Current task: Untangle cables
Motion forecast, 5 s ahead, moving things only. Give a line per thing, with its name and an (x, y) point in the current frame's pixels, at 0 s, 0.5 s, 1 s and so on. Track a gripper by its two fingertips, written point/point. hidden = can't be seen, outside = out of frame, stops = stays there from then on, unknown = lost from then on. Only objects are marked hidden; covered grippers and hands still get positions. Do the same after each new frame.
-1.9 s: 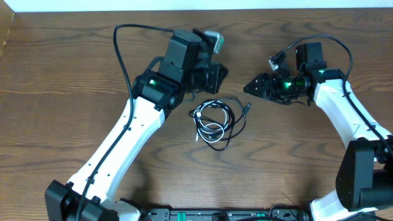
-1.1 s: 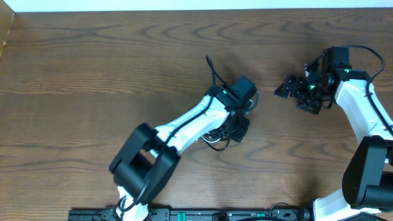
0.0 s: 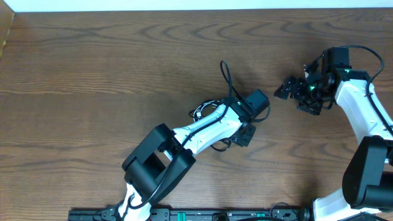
black cable: (220, 122) (219, 122) (234, 120) (235, 110) (228, 103) (225, 103) (223, 97) (215, 88) (224, 71) (240, 82) (242, 95)
white cable: (212, 122) (211, 122) (228, 125) (227, 115) (218, 100) (217, 103) (222, 96) (234, 88) (266, 60) (288, 71) (292, 81)
robot's left gripper: (233, 136)/(241, 140) (234, 135)/(235, 136) (239, 106)/(240, 106) (222, 68)/(224, 68) (219, 61)/(220, 61) (214, 62)/(215, 62) (207, 59)/(208, 59) (144, 57)/(145, 57) (127, 69)/(128, 68) (109, 74)/(110, 74) (120, 81)/(122, 81)
robot's right gripper: (276, 94)/(296, 106) (276, 95)/(296, 106) (276, 90)/(291, 98) (250, 89)/(265, 95) (232, 86)/(246, 86) (214, 104)/(222, 96) (217, 102)/(220, 100) (250, 90)/(250, 90) (277, 57)/(277, 57) (329, 65)/(329, 65) (311, 71)/(311, 71)

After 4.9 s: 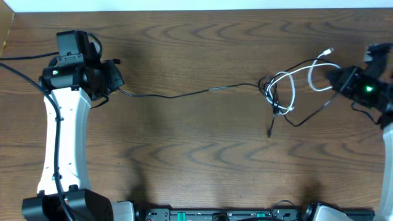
black cable: (244, 93) (230, 103) (229, 97) (230, 98) (231, 98) (232, 98) (225, 95) (217, 92) (212, 94) (216, 96) (223, 102)
white cable: (298, 81) (267, 80) (257, 70) (258, 72) (258, 70) (257, 68) (250, 68) (240, 68) (230, 69) (233, 71) (241, 81)
robot's left gripper: (115, 82)/(116, 81) (150, 74)/(166, 72) (198, 61)/(211, 66) (238, 62)/(246, 71) (248, 62)/(255, 68) (239, 53)/(240, 53) (224, 50)/(225, 50) (221, 38)/(222, 39) (236, 47)/(236, 47) (234, 44)/(235, 44) (237, 48)/(238, 48)
robot's right gripper: (325, 73)/(325, 73) (269, 60)/(269, 60) (267, 56)/(267, 56) (266, 58)/(266, 58) (266, 59)/(266, 59) (273, 66)/(273, 66) (306, 80)/(306, 80) (293, 85)/(307, 91) (268, 76)/(282, 78) (256, 65)/(266, 65) (244, 60)/(252, 61)

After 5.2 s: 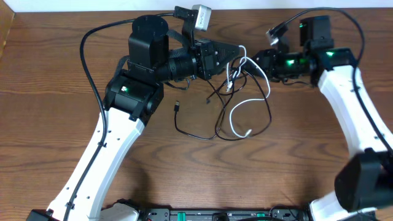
black cable: (227, 106) (216, 104) (191, 89) (173, 86) (192, 101) (192, 101) (193, 101) (199, 97) (215, 91) (218, 98) (218, 98)
white cable: (246, 87) (242, 75) (170, 69) (182, 65) (202, 79) (204, 78) (206, 76) (215, 75) (241, 92) (242, 102) (248, 102)
robot's left gripper: (237, 48)/(238, 48) (210, 31)/(211, 31) (149, 29)/(150, 28) (174, 39)/(175, 39) (204, 61)/(204, 61) (207, 55)/(208, 55) (206, 57)/(206, 57) (202, 54)/(203, 54) (160, 5)/(160, 5) (185, 41)/(185, 40) (221, 66)/(233, 69)
robot's right gripper: (241, 67)/(249, 71) (259, 88)/(264, 90) (290, 96)/(290, 96) (257, 81)/(262, 82) (219, 75)/(230, 67) (210, 73)/(221, 65) (208, 68)/(222, 56) (230, 71)/(230, 71) (269, 101)/(269, 101) (261, 103)/(261, 103) (263, 85)/(263, 85)

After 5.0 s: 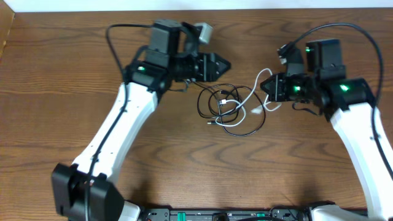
white cable: (247, 103) (259, 98) (275, 93) (283, 92) (283, 93) (283, 91) (284, 76) (256, 91) (233, 96) (229, 91) (231, 86)
robot's left gripper: (219, 65)/(232, 67) (222, 82)/(235, 85) (227, 97)/(240, 105) (230, 104)/(244, 115) (242, 98)/(255, 109) (245, 103)/(246, 103) (246, 65)/(247, 65) (244, 63)/(245, 63) (240, 67)/(241, 67) (228, 62)/(228, 62) (225, 60)/(226, 61)
robot's right gripper: (262, 85)/(262, 85) (286, 77)/(286, 77) (310, 72)/(310, 72) (319, 74)/(319, 74) (319, 77)/(319, 77) (320, 80)/(320, 80) (320, 80)/(320, 80) (307, 79)/(322, 85) (268, 80)/(287, 71) (246, 85)/(254, 73) (234, 68)/(234, 68)

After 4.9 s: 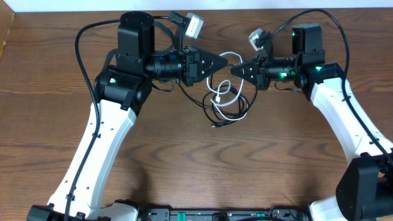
black cable: (216, 96) (216, 96) (216, 96) (216, 96) (216, 96) (216, 96) (216, 96) (216, 96) (216, 96) (215, 95) (205, 97)
white cable: (226, 90) (264, 61) (339, 56) (350, 58) (360, 59) (371, 60) (372, 55) stops
robot's left gripper: (226, 61)/(226, 61) (215, 51)/(223, 54) (204, 48)/(215, 50) (201, 46)/(212, 48) (200, 46)/(212, 48) (200, 48)/(212, 50) (222, 75)/(233, 78) (247, 90)/(258, 94) (252, 91)/(267, 97) (255, 92)/(256, 93) (247, 96)/(248, 97)
robot's right gripper: (233, 70)/(233, 70) (284, 30)/(284, 30) (360, 9)/(360, 9) outside (392, 17)/outside (370, 26)/outside (338, 39)/(363, 56) (325, 52)/(351, 68) (325, 58)/(353, 74) stops

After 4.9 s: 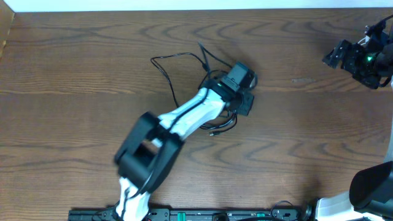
black cable: (204, 98) (211, 91) (210, 81) (206, 77) (204, 81) (203, 85) (207, 82) (215, 78) (229, 81) (233, 83) (235, 81)
robot's left gripper: (245, 103)/(246, 103) (234, 58)/(235, 59) (195, 3)/(196, 3) outside outside outside outside (167, 44)/(179, 41) (181, 66)/(195, 69) (211, 84)/(225, 94) (215, 86)/(228, 95)
robot's right gripper: (324, 58)/(352, 73) (301, 56)/(328, 67) (271, 61)/(297, 66) (225, 85)/(243, 72) (210, 80)/(222, 63) (201, 81)/(204, 63) (194, 69)/(194, 69) (235, 35)/(235, 35) (248, 9)/(248, 9) (262, 7)/(262, 7) (257, 7)/(257, 7)

